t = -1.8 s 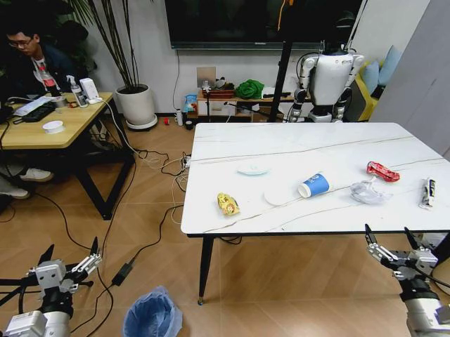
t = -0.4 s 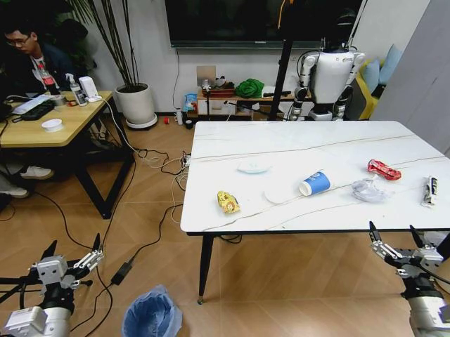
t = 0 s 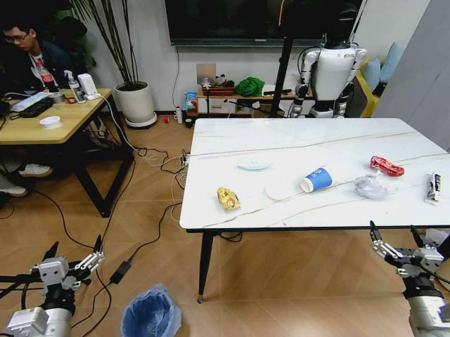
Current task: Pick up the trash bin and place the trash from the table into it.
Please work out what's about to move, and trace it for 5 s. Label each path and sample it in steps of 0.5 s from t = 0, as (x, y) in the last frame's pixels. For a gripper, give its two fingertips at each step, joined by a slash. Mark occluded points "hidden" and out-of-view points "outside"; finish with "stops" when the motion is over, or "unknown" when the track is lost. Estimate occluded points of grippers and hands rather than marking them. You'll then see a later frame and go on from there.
trash bin with blue liner: (150, 315) (149, 313) (148, 312) (147, 310) (146, 309) (145, 308) (143, 307) (142, 305) (140, 304) (139, 302) (137, 301)
white round lid: (279, 191) (280, 186) (281, 182) (283, 178) (284, 173) (285, 169) (287, 163) (288, 159) (290, 153) (291, 147) (293, 141)
left gripper: (58, 242)/(100, 234) (61, 244)/(103, 238) (63, 246)/(104, 240) (65, 248)/(105, 242) (66, 249)/(107, 242) (67, 249)/(108, 243) (68, 251)/(109, 245) (70, 255)/(110, 248) (71, 257)/(111, 251) (73, 259)/(112, 253) (75, 263)/(114, 257)
right gripper: (371, 220)/(411, 225) (371, 221)/(411, 225) (371, 221)/(411, 226) (370, 222)/(410, 227) (370, 223)/(410, 227) (365, 226)/(404, 228) (355, 232)/(392, 233) (354, 234)/(391, 235) (353, 234)/(390, 236) (353, 234)/(390, 236) (347, 234)/(383, 235)

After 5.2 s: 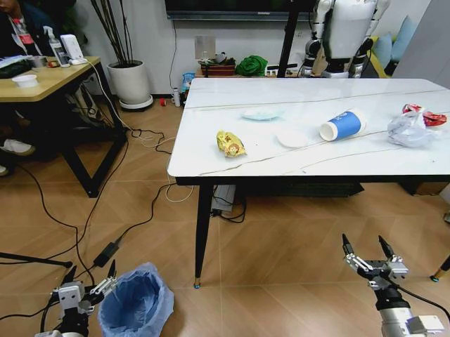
white round lid: (293, 139) (295, 133) (296, 126) (298, 119) stops
left gripper: (76, 265)/(115, 259) (76, 267)/(114, 260) (75, 269)/(114, 263) (75, 273)/(113, 267) (77, 281)/(114, 274) (88, 295)/(121, 288) (77, 300)/(109, 293) (89, 300)/(111, 293) (93, 301)/(100, 298) (95, 302)/(98, 302) (102, 303)/(104, 302)
right gripper: (343, 234)/(379, 235) (342, 236)/(379, 237) (342, 237)/(378, 238) (340, 238)/(376, 239) (326, 242)/(361, 243) (297, 260)/(330, 256) (300, 261)/(334, 258) stops

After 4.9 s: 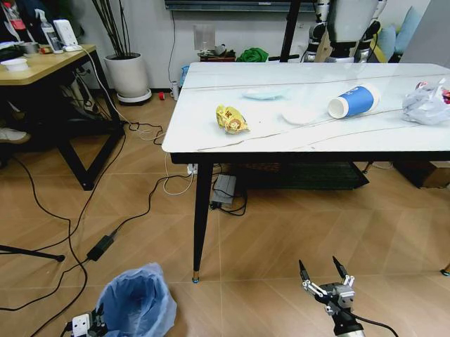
trash bin with blue liner: (136, 304) (144, 303) (149, 301) (158, 298) (173, 293) (191, 290) (203, 290) (204, 291) stops
white round lid: (299, 116) (299, 116) (299, 116) (299, 116) (299, 116) (299, 116) (299, 116) (299, 117) (299, 118) (297, 123) (295, 131)
left gripper: (101, 303)/(103, 303) (107, 299)/(109, 299) (114, 295)/(116, 294) (123, 289)/(125, 288) (138, 278)/(140, 277) (156, 267)/(158, 266) (168, 265)/(170, 264) (169, 266)/(171, 265) (170, 266)/(172, 266) stops
right gripper: (300, 260)/(333, 256) (305, 258)/(339, 256) (304, 260)/(338, 256) (303, 262)/(337, 258) (309, 265)/(343, 261) (318, 267)/(354, 262) (321, 269)/(357, 264) stops

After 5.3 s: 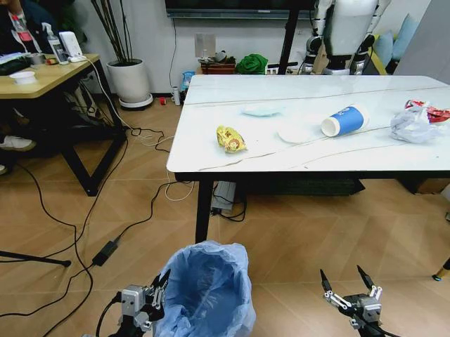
trash bin with blue liner: (205, 293) (208, 296) (210, 297) stops
white round lid: (294, 135) (293, 141) (291, 147) (290, 153) (289, 158) (287, 163) (285, 168) (283, 173) (282, 177) (281, 182) (280, 186)
left gripper: (169, 270)/(171, 269) (171, 273)/(173, 272) (172, 274)/(174, 273) (172, 275)/(174, 274) (172, 275)/(174, 274) (172, 274)/(174, 273) (172, 275)/(174, 274) (172, 275)/(174, 274) stops

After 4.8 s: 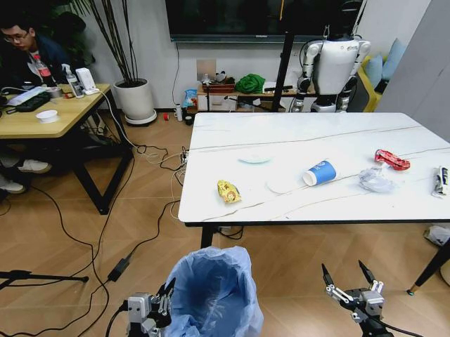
trash bin with blue liner: (212, 298) (212, 298) (212, 298) (212, 298) (210, 297) (205, 295) (203, 292) (213, 312) (209, 308) (199, 301) (197, 302)
white round lid: (280, 185) (279, 188) (278, 192) (277, 196) (277, 199) stops
left gripper: (174, 278)/(176, 277) (174, 277)/(176, 277) (173, 277)/(175, 276) (173, 277)/(175, 276) (171, 277)/(173, 276) (167, 276)/(169, 275) (166, 272)/(168, 272) (173, 293)/(175, 293) (169, 292)/(172, 291) (158, 286)/(160, 286) (156, 291)/(158, 290)
right gripper: (322, 263)/(359, 260) (321, 263)/(357, 259) (321, 263)/(357, 260) (321, 263)/(357, 260) (321, 263)/(358, 260) (321, 263)/(358, 260) (323, 264)/(360, 259) (321, 235)/(358, 223) (301, 209)/(330, 194) (281, 201)/(304, 185) (266, 209)/(286, 194)

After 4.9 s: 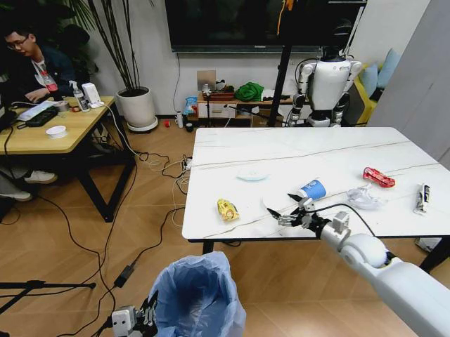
trash bin with blue liner: (197, 303) (195, 301) (194, 301) (194, 300) (193, 300) (196, 300) (198, 300) (202, 299) (212, 294) (229, 293) (237, 292)
white round lid: (276, 202) (276, 202) (276, 202) (276, 202) (276, 202) (277, 201) (278, 200) (274, 201) (249, 212) (237, 246) (239, 256)
left gripper: (156, 291)/(158, 290) (155, 291)/(157, 290) (154, 291)/(156, 290) (153, 291)/(155, 290) (153, 291)/(155, 290) (155, 291)/(157, 290) (158, 291)/(160, 290) (162, 290)/(164, 289) (172, 282)/(174, 282) (189, 278)/(191, 277) (197, 277)/(199, 276)
right gripper: (267, 208)/(288, 194) (261, 213)/(280, 197) (257, 211)/(274, 195) (256, 213)/(273, 197) (255, 214)/(271, 199) (264, 210)/(275, 200) (273, 206)/(278, 201) (274, 206)/(275, 205) (246, 223)/(247, 222) (232, 261)/(235, 257) (234, 272)/(236, 268)

